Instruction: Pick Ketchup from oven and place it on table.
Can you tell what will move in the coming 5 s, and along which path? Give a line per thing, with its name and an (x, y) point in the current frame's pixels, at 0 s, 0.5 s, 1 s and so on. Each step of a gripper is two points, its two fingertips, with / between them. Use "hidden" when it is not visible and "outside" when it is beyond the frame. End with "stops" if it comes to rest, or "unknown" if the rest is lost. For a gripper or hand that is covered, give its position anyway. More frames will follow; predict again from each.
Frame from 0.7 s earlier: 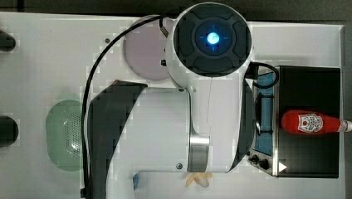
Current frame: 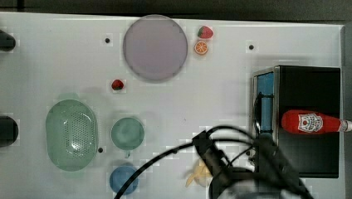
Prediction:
red ketchup bottle: (316, 122) (316, 122) (316, 122) (315, 122) (315, 121) (314, 116) (278, 102) (223, 104) (197, 117) stops
gripper: (231, 182)/(205, 143) (266, 149)/(252, 115) (306, 140)/(300, 107) (316, 148)/(314, 119) (313, 136)/(314, 108) (310, 128)/(309, 110) (279, 118)/(275, 98) (198, 116)/(190, 97) (188, 129)/(185, 113) (190, 122)/(186, 108) (190, 127)/(185, 108)

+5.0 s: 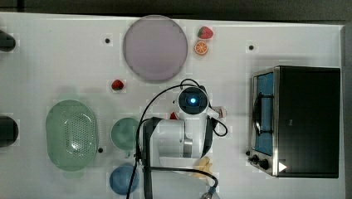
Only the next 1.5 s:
gripper: (190, 127)/(185, 109) (194, 119)/(189, 93) (203, 107)/(195, 71) (200, 110)/(189, 71)

